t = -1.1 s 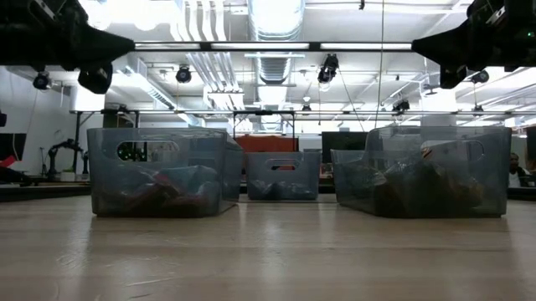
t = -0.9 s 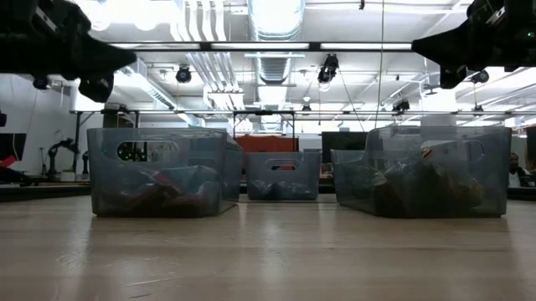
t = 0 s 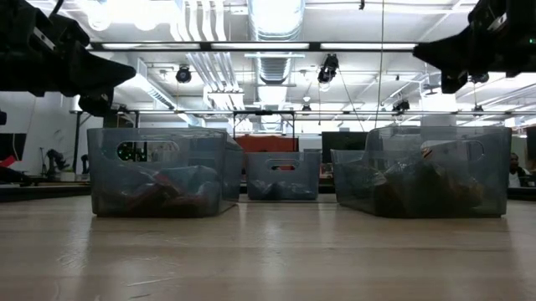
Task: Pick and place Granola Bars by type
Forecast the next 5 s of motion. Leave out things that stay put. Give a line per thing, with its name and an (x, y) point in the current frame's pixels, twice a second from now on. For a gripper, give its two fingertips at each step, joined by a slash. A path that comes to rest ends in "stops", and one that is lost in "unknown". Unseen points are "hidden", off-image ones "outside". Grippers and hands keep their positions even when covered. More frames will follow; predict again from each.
robot's right gripper: (412, 51)/(412, 51) (415, 84)/(415, 84) (418, 74)/(418, 74) stops

